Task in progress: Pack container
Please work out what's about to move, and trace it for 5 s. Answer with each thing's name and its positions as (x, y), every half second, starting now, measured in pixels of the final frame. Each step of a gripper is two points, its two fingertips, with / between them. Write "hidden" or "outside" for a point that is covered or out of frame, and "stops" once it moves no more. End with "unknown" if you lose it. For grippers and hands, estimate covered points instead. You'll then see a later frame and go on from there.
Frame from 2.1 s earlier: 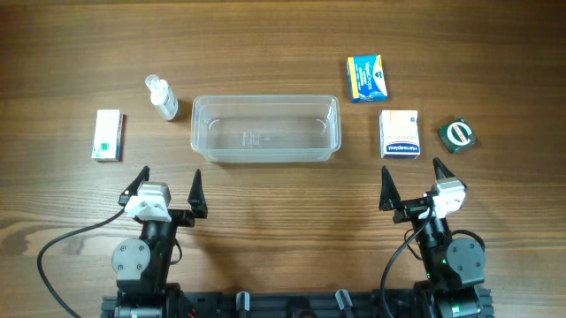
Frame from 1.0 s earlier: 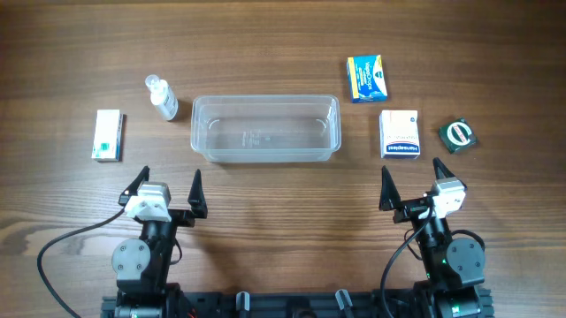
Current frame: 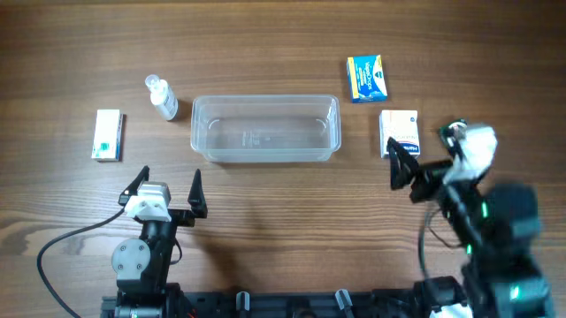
white and blue Hansaplast box: (399, 134) (399, 134) (399, 134) (399, 134) (400, 134) (397, 119) (374, 100) (330, 113) (286, 126) (259, 133) (259, 133)
robot's right gripper: (393, 139)/(443, 130) (383, 95)/(434, 90) (381, 122)/(424, 119) (380, 134)/(421, 132) (384, 136)/(414, 135) (381, 134)/(409, 134) (330, 96)/(357, 88) (255, 132)/(272, 102) (257, 115)/(281, 88) (363, 28)/(407, 27) (349, 60)/(385, 60)

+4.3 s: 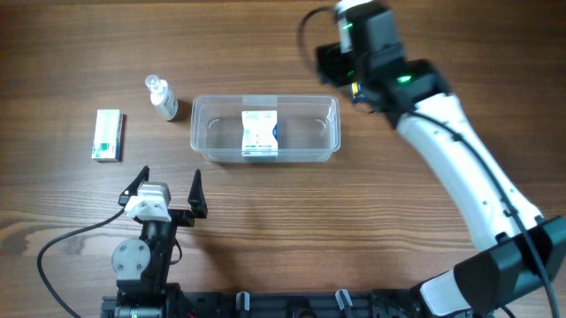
blue and yellow VapoDrops box: (366, 79) (366, 79) (367, 79) (357, 83) (331, 93) (305, 102) (267, 118) (260, 119) (261, 121) (260, 123) (259, 126)
robot's right gripper: (328, 51)/(374, 42) (347, 56)/(384, 56) (348, 73)/(384, 73) (349, 77)/(381, 77) (357, 63)/(386, 64) (306, 87)/(341, 93) (251, 112)/(283, 121) (246, 114)/(276, 122) stops

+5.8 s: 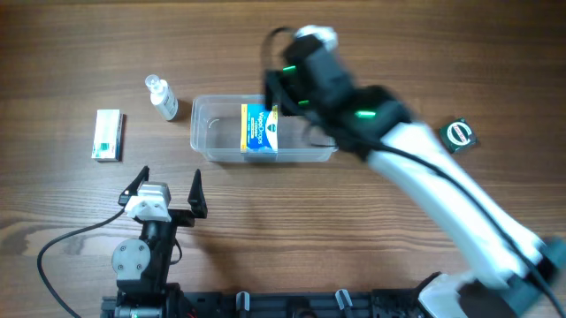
small dark green box: (457, 135) (457, 135) (457, 135) (457, 135) (457, 135) (457, 135) (456, 135) (454, 134) (398, 131) (342, 128) (303, 129)
robot's right gripper: (269, 81)/(318, 82) (422, 71)/(469, 100) (457, 92)/(483, 132) (431, 95)/(469, 121) (473, 109)/(485, 150) (450, 121)/(468, 155) (450, 118)/(468, 151) (447, 123)/(460, 145) (439, 71)/(457, 93) (311, 104)/(339, 113) (290, 122)/(318, 128)

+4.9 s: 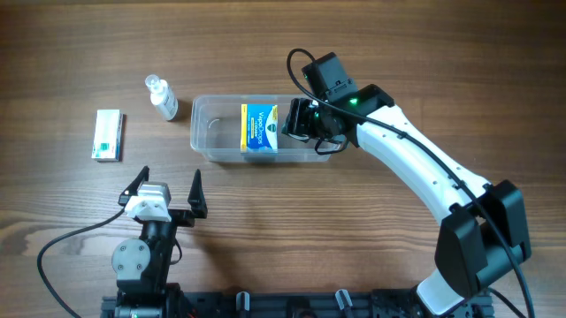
small dark green box: (301, 126) (310, 135) (312, 143) stops
robot's left gripper: (149, 168)/(197, 171) (149, 168)/(197, 171) (149, 168)/(197, 171) (149, 168)/(197, 171) (149, 168)/(197, 171) (149, 168)/(197, 171) (190, 169)/(231, 189) (182, 158)/(225, 174) (135, 112)/(184, 105) (120, 92)/(166, 89) (140, 90)/(180, 93)
robot's right gripper: (289, 122)/(317, 129) (294, 130)/(323, 136) (292, 128)/(322, 134) (296, 120)/(322, 123) (363, 79)/(407, 98) (401, 81)/(439, 105) (404, 69)/(442, 94) stops

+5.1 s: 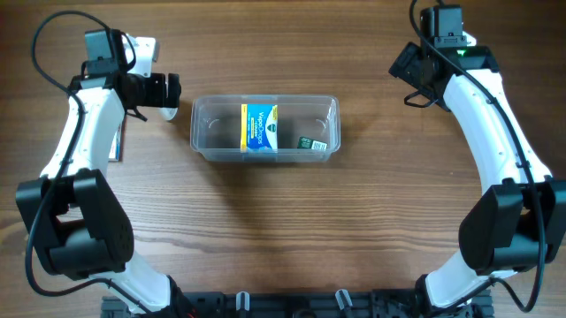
robot's left gripper: (141, 87)/(181, 91) (148, 80)/(187, 85) (141, 79)/(182, 84) (93, 42)/(147, 42) (61, 133)/(103, 110) (69, 125)/(113, 125) (80, 133)/(121, 128) (94, 133)/(134, 130) (97, 137)/(132, 134) (92, 140)/(127, 136) (95, 142)/(121, 139)

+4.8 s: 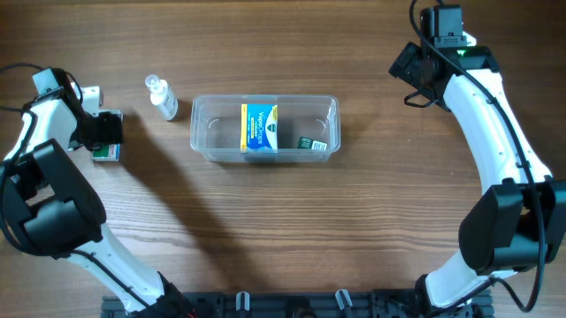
narrow white and green box: (107, 135) (104, 135) (121, 129) (168, 121) (214, 114) (215, 122) (221, 132) stops
robot's left gripper: (91, 141)/(124, 137) (99, 142)/(116, 139) (86, 101)/(105, 98) (134, 60)/(155, 62) (241, 105)/(257, 110) (209, 126)/(229, 127) (208, 115)/(230, 116) (142, 68)/(192, 63) (130, 78)/(170, 76) (142, 81)/(176, 81) (148, 82)/(170, 83)

